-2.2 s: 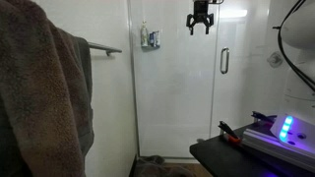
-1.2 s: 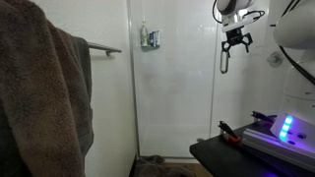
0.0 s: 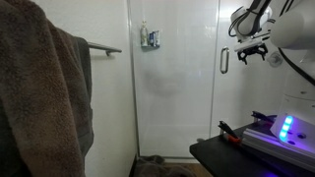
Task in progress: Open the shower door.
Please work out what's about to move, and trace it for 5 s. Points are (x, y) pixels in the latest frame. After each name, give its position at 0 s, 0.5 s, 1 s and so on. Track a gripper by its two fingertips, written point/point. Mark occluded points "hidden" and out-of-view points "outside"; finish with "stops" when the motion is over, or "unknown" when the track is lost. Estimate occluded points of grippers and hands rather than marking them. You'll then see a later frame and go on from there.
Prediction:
gripper: (262, 60)/(246, 64) (257, 56)/(243, 61) (260, 51)/(245, 56) (248, 53)/(235, 57) (248, 53)/(235, 57) (250, 54)/(237, 58) (244, 56)/(231, 60) (240, 56)/(228, 59) stops

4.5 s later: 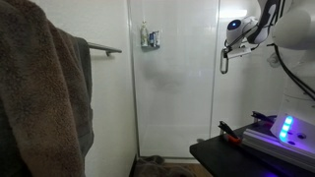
gripper: (239, 56)/(227, 60) (239, 57)/(227, 60) (238, 55)/(226, 59) (237, 55)/(225, 58) (236, 54)/(225, 57) (230, 58)/(225, 59) (228, 59)/(225, 59) (232, 64)/(229, 65) (241, 67)/(234, 69) (241, 55)/(229, 58) (236, 58)/(224, 60)

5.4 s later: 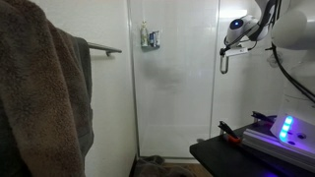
glass shower door with metal handle: (249, 74) (249, 74) (249, 74) (249, 74) (249, 74) (250, 74) (251, 74) (254, 75) (259, 75) (264, 76) (268, 77)
gripper: (234, 55)/(223, 57) (233, 56)/(222, 58) (231, 56)/(220, 58) (229, 57)/(221, 59) (228, 58)/(225, 59) (228, 59)/(225, 60) (229, 60)/(226, 60) (235, 60)/(232, 60) (247, 60)/(243, 60) (257, 60)/(253, 60) (266, 60)/(262, 61)

